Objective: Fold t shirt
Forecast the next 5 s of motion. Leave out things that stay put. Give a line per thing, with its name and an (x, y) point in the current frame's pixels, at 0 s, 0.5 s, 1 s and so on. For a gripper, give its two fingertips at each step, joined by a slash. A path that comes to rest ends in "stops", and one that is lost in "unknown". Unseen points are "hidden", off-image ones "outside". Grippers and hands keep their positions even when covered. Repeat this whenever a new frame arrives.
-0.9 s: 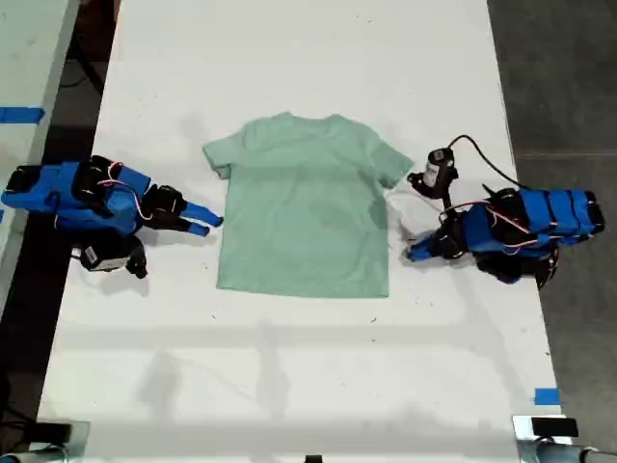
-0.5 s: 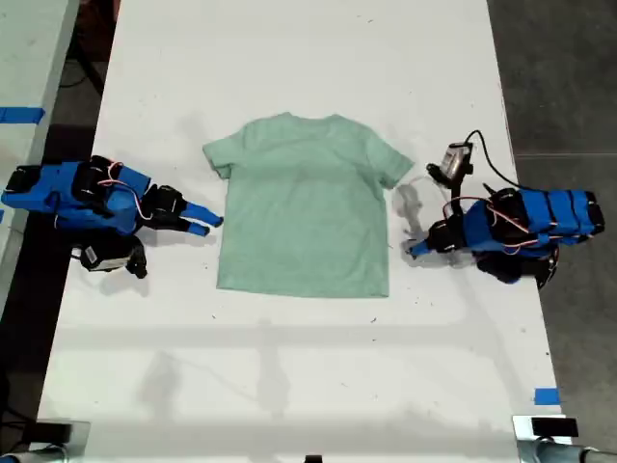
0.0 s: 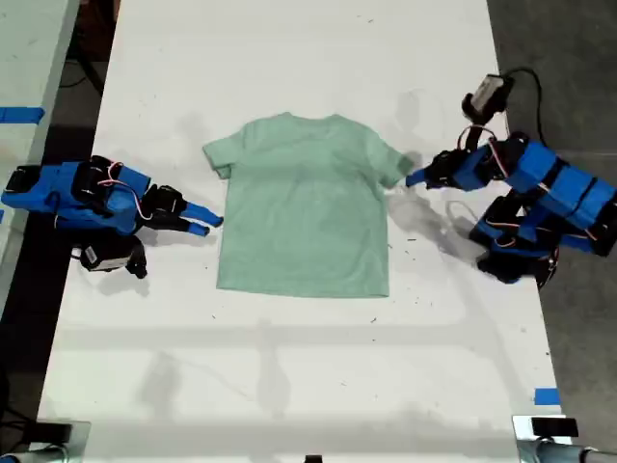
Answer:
robot's left gripper: (209, 235)/(216, 230) (209, 235)/(216, 230) (209, 235)/(216, 230) (209, 235)/(216, 230) (209, 235)/(216, 230) (209, 235)/(216, 230) (209, 235)/(216, 230) (209, 235)/(216, 230) (209, 235)/(216, 230) (211, 230)/(218, 225) (215, 207)/(217, 204)
robot's right gripper: (428, 181)/(415, 176) (417, 164)/(400, 158) (411, 162)/(407, 160) (374, 141)/(372, 141) (334, 157)/(320, 156) (374, 167)/(360, 166) (418, 227)/(416, 227) stops

